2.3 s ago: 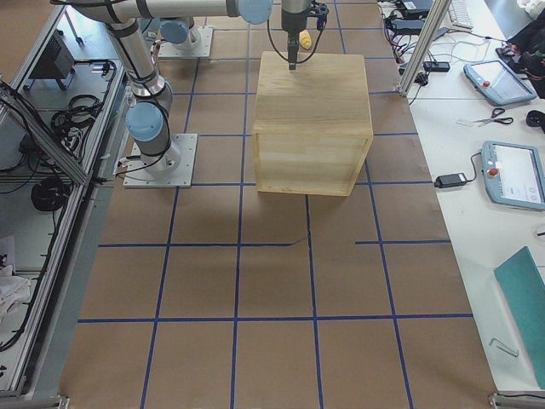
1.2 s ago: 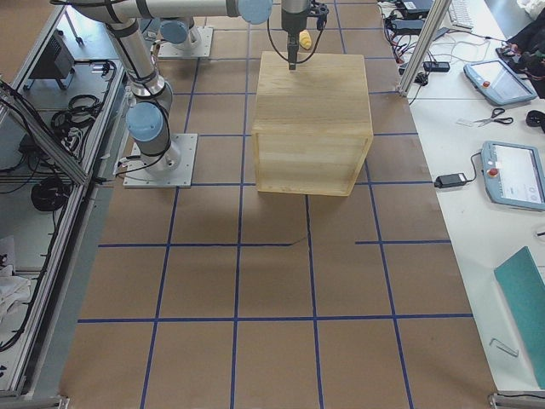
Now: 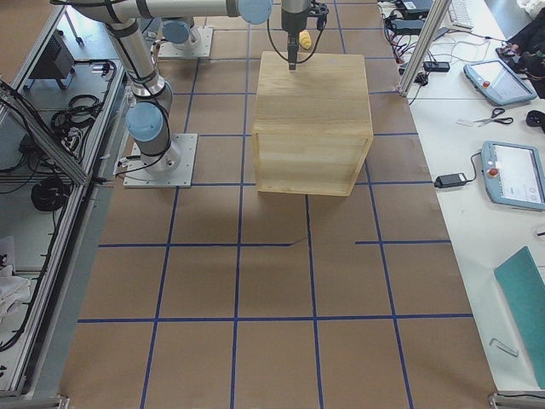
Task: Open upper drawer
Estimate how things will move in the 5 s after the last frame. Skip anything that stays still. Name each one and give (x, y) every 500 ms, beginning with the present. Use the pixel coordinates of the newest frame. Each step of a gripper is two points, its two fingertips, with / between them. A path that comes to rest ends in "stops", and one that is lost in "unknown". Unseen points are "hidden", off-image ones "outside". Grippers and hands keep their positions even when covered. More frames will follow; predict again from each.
robot's left gripper: outside outside/(304, 1) (305, 12)/(309, 21) (306, 29)/(311, 36) (308, 44)/(313, 50) (308, 54)/(312, 61) (308, 59)/(313, 65) (306, 62)/(310, 69) (306, 64)/(310, 70) stops

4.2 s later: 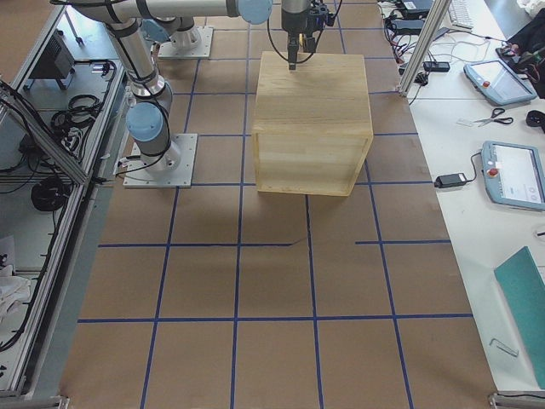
wooden upper drawer: hidden hidden hidden hidden hidden hidden (313, 73) (313, 70) (313, 65) (313, 60) (314, 56)
robot's left gripper: (306, 65)/(310, 71) (306, 67)/(309, 74) (306, 67)/(309, 74) (308, 64)/(311, 71) (310, 63)/(312, 71) (312, 59)/(314, 67) (316, 53)/(317, 62) (319, 49)/(321, 58) (323, 43)/(325, 52) (325, 39)/(327, 48) (327, 34)/(330, 44)

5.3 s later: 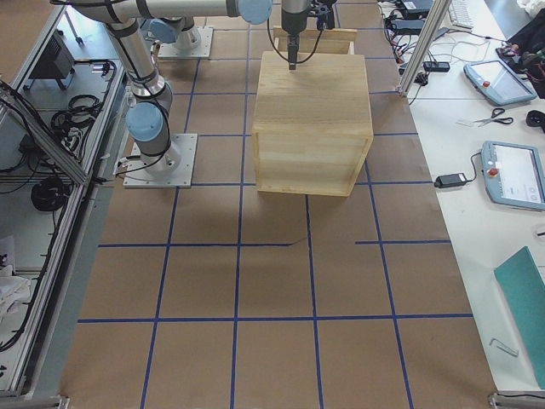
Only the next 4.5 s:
robot's left gripper: (328, 31)/(331, 40) (329, 27)/(331, 37) (328, 26)/(331, 35) (328, 23)/(331, 32) (326, 9)/(328, 19) outside outside outside outside outside

